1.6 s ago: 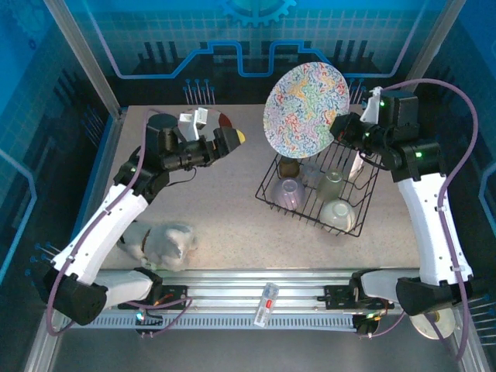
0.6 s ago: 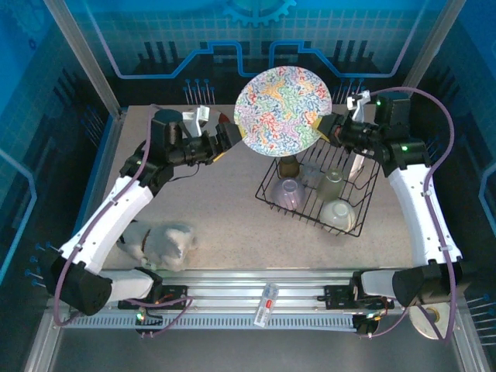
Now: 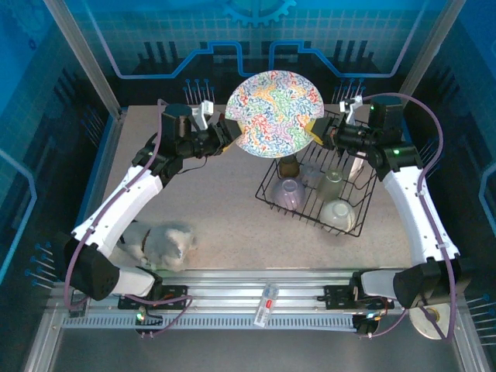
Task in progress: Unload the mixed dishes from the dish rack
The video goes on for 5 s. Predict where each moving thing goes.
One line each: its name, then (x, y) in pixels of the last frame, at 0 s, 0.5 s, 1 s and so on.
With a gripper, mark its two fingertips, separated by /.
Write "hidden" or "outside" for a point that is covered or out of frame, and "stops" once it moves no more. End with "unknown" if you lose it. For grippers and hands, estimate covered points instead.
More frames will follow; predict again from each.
colorful patterned plate: (274, 114) (273, 111) (269, 104) (249, 92) (215, 79) (200, 105) (200, 123) (201, 129) stops
robot's left gripper: (236, 137)/(243, 130) (239, 121)/(240, 120) (237, 122)/(237, 121) (227, 108)/(227, 107) (193, 99)/(193, 98) (181, 124)/(181, 123) (183, 136)/(183, 135) (184, 139)/(184, 138) (184, 146)/(186, 132) (177, 151)/(185, 129) (165, 151)/(179, 130)
robot's right gripper: (306, 128)/(307, 129) (305, 127)/(305, 128) (300, 121)/(303, 131) (303, 105)/(310, 124) (325, 116)/(336, 134) (330, 129)/(343, 147) (334, 137)/(348, 156) (334, 139)/(348, 159) (336, 141)/(350, 161) (339, 151)/(355, 170) (340, 154)/(360, 173)

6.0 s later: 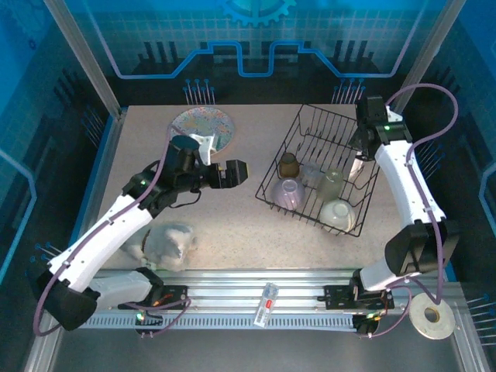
white plate with Chinese characters: (360, 154) (360, 154) (360, 154) (358, 154) (360, 154) (360, 156) (357, 141) (349, 129) (324, 131) (297, 142) (279, 147)
robot's left gripper: (223, 170)/(247, 169) (219, 168)/(243, 168) (216, 170)/(239, 170) (215, 171)/(238, 172) (214, 171)/(238, 171) (215, 173)/(238, 172) (216, 174)/(239, 173) (219, 176)/(241, 175) (217, 175)/(235, 172) (238, 158)/(257, 151) (248, 144)/(260, 137)
robot's right gripper: (363, 142)/(384, 153) (359, 136)/(375, 143) (353, 139)/(363, 143) (353, 145)/(362, 148) (359, 150)/(362, 151) (362, 150)/(364, 151) (375, 140)/(377, 141) (366, 129)/(368, 130) (345, 140)/(347, 140) (316, 162)/(318, 163) (305, 159)/(306, 160)

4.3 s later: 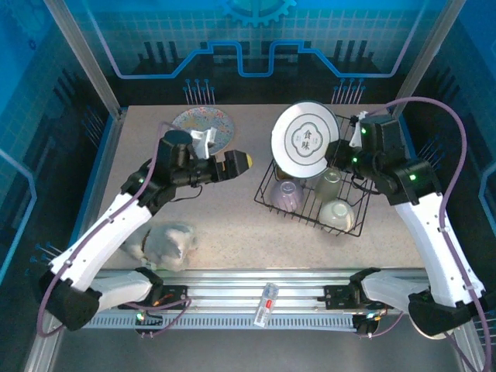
white plate with Chinese characters: (305, 139) (284, 147) (277, 144) (267, 127) (244, 121) (217, 119) (202, 121) (201, 122) (199, 124) (198, 126) (198, 129)
robot's left gripper: (231, 167)/(250, 162) (243, 151)/(262, 143) (253, 136)/(253, 135) (245, 129)/(245, 128) (210, 116)/(210, 115) (186, 116)/(186, 115) (185, 127)/(185, 126) (184, 129)/(184, 128) (181, 129)/(182, 128) (179, 131)/(181, 126) (171, 138)/(182, 118)
robot's right gripper: (329, 150)/(331, 151) (309, 164)/(310, 165) (303, 156)/(303, 157) (293, 142)/(303, 156) (307, 151)/(321, 164) (323, 173)/(339, 188) (322, 173)/(338, 192) (324, 176)/(340, 195) (328, 178)/(344, 198) (331, 182)/(346, 202) (330, 183)/(346, 203)

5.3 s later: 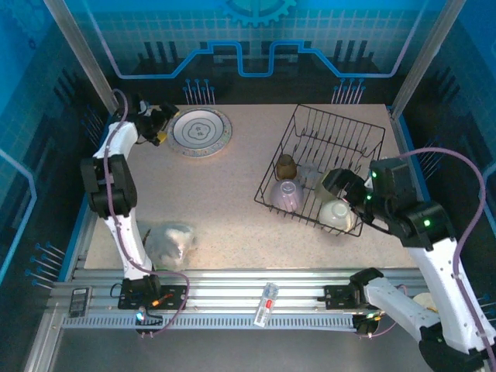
translucent green tumbler: (329, 185) (329, 185) (329, 185) (329, 185) (330, 180) (332, 167) (327, 150) (314, 138) (299, 137) (293, 135) (281, 134)
robot's left gripper: (166, 134)/(177, 114) (176, 140)/(182, 118) (239, 164)/(248, 146) (242, 165)/(252, 145) (241, 165)/(251, 145) (243, 162)/(254, 143) (258, 152)/(268, 136) (273, 141)/(280, 128) (283, 131)/(285, 121) (281, 128)/(281, 128) (271, 127)/(271, 127)
robot's right gripper: (328, 181)/(350, 200) (326, 177)/(356, 189) (322, 176)/(347, 183) (323, 178)/(341, 182) (323, 176)/(339, 179) (333, 163)/(347, 171) (331, 142)/(339, 154) (323, 131)/(325, 144) (309, 129)/(310, 142) (301, 128)/(302, 141) (291, 119)/(294, 139)

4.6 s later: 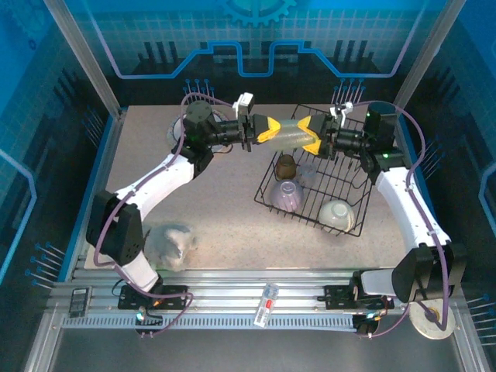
translucent green tumbler: (291, 135) (279, 134) (238, 116) (225, 123) (226, 133) (227, 143) (225, 151) (222, 154) stops
robot's left gripper: (280, 127)/(280, 127) (266, 126)/(267, 125) (235, 108)/(236, 108) (229, 118)/(230, 118) (232, 132)/(232, 132) (233, 142)/(233, 142) (233, 151)/(233, 151) (227, 152)/(232, 153) (221, 155)/(238, 158) (217, 141)/(243, 145) (213, 144)/(241, 147)
robot's right gripper: (299, 127)/(300, 140) (291, 118)/(297, 138) (308, 132)/(328, 144) (317, 150)/(343, 160) (307, 154)/(333, 164) (293, 154)/(320, 163) (290, 157)/(318, 166) (292, 162)/(320, 171) (292, 165)/(320, 174) (291, 164)/(319, 173) (288, 161)/(316, 169)

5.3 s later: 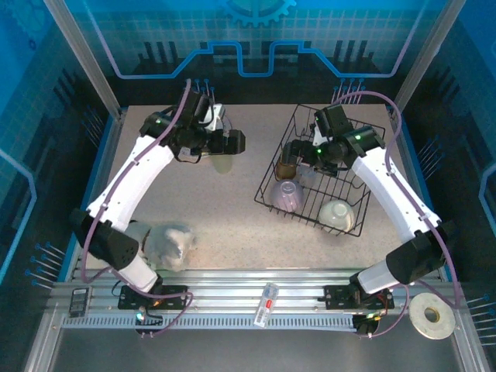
small clear cup: (306, 174) (306, 174) (306, 174) (306, 174) (305, 174) (304, 173) (303, 172) (302, 172) (300, 172) (298, 172) (292, 168)
robot's left gripper: (213, 148)/(241, 147) (218, 158)/(241, 155) (220, 157)/(243, 153) (220, 158)/(242, 153) (219, 158)/(242, 153) (223, 159)/(243, 152) (231, 163)/(250, 154) (236, 161)/(253, 152) (237, 165)/(254, 156) (244, 167)/(259, 160) (265, 170)/(276, 165)
robot's right gripper: (287, 160)/(314, 168) (298, 166)/(325, 173) (302, 175)/(324, 180) (298, 172)/(319, 177) (300, 169)/(315, 173) (302, 168)/(317, 172) (298, 164)/(311, 172) (299, 163)/(310, 173) (299, 165)/(310, 175) (298, 163)/(307, 175) (295, 159)/(301, 172)

